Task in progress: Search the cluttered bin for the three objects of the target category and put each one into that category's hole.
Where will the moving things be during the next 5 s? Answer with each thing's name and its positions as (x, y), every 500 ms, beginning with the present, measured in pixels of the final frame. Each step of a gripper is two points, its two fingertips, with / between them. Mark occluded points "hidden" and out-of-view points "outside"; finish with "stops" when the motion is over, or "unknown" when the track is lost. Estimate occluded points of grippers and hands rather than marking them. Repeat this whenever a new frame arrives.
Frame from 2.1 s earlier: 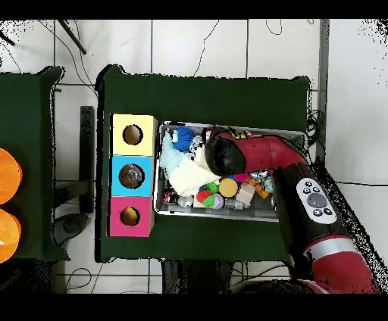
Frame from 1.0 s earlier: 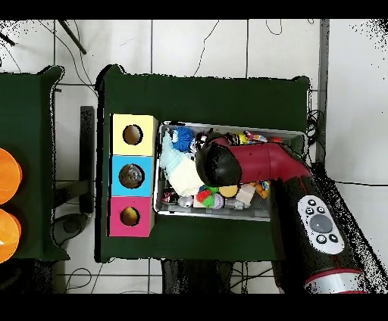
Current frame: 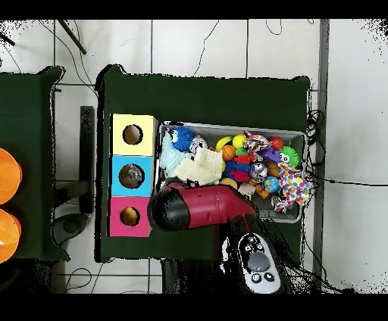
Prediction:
small orange toy: hidden hidden hidden (132, 222) (134, 220) (139, 216) (139, 215) (134, 216) stops
robot gripper: (171, 190)/(183, 191) (159, 208)/(172, 210) (141, 220)/(153, 222) (126, 222)/(138, 224) (128, 219)/(140, 221) (133, 215)/(145, 218) (133, 214)/(145, 217) (128, 215)/(140, 218) stops

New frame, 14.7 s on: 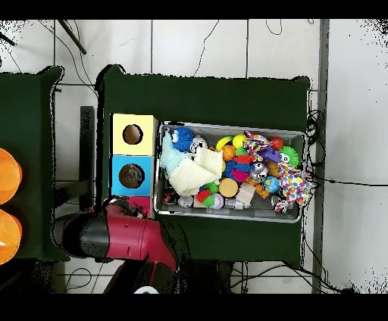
robot gripper: (125, 209)/(136, 216) (126, 210)/(137, 218) (127, 213)/(136, 221) (126, 215)/(133, 226) (126, 216)/(132, 227) (126, 216)/(133, 227) (123, 213)/(135, 230) (123, 209)/(138, 229) (126, 207)/(140, 226) (128, 205)/(142, 223) (129, 205)/(142, 223)

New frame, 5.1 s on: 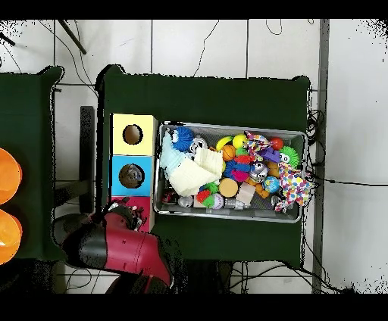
robot gripper: (129, 205)/(142, 223) (130, 209)/(137, 222) (131, 210)/(136, 220) (133, 210)/(138, 218) (137, 207)/(143, 215) (137, 207)/(143, 215) (137, 207)/(143, 215) (135, 208)/(141, 216) (130, 212)/(136, 220) (123, 220)/(129, 228) (123, 221)/(130, 229)

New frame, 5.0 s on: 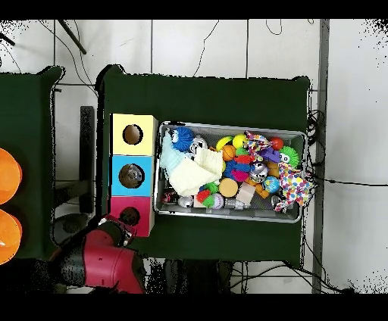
robot gripper: (124, 221)/(130, 229) (140, 196)/(152, 205) (169, 163)/(185, 172) (181, 155)/(198, 165) (182, 158)/(199, 169) (198, 161)/(209, 179) (233, 178)/(239, 197) (232, 181)/(237, 200) (230, 184)/(235, 202) (226, 185)/(232, 202) (230, 180)/(235, 199)

